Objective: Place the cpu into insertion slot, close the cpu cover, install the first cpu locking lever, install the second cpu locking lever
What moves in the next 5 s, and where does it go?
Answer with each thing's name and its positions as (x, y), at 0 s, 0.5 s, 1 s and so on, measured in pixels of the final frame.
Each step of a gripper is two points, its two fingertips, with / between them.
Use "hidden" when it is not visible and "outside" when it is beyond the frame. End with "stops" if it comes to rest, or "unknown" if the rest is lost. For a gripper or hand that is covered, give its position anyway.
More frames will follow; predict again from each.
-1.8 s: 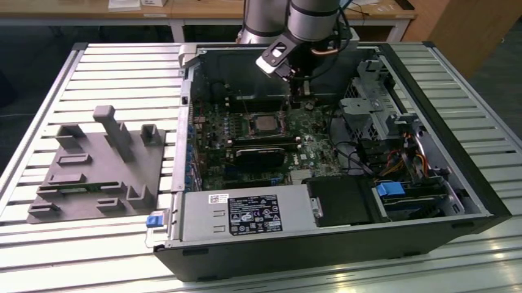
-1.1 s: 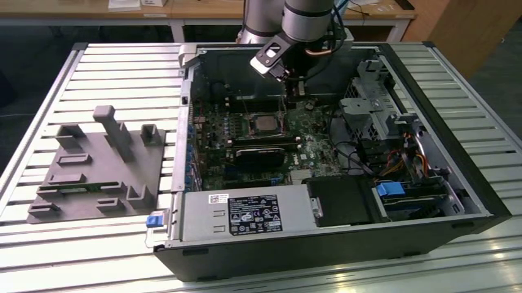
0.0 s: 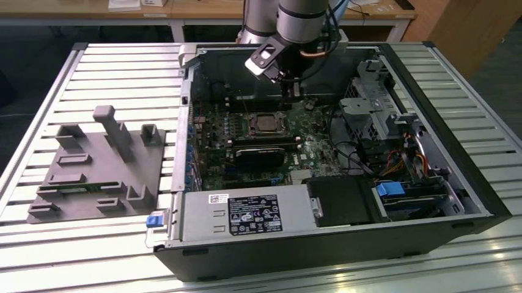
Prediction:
metal cpu locking lever: (281, 106) (280, 106) (278, 107) (277, 108) (276, 109) (274, 110) (273, 111) stops
gripper: (285, 114)/(285, 113) (284, 115)/(284, 114) (281, 116)/(281, 115) (278, 117)/(278, 117) (277, 120)/(277, 119) (275, 120)/(275, 119) (271, 121)/(271, 120) (268, 122)/(268, 121) (265, 123)/(265, 122) (262, 123)/(262, 123) (260, 125)/(260, 124)

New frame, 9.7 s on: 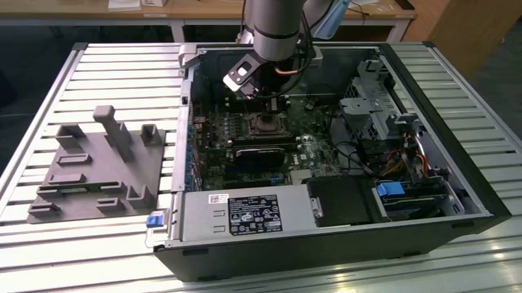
gripper: (267, 125)/(267, 124) (267, 124)/(267, 123) (267, 122)/(267, 121) (268, 119)/(268, 118) (268, 113)/(268, 113) (269, 108)/(269, 107) stops

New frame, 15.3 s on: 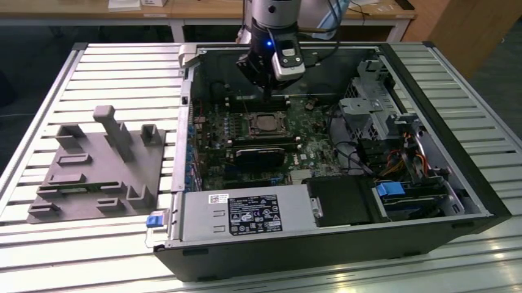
gripper: (267, 106)/(267, 106) (265, 104)/(264, 104) (265, 104)/(264, 104) (264, 104)/(263, 104) (263, 104)/(262, 104) (262, 104)/(261, 104) (261, 104)/(260, 104) stops

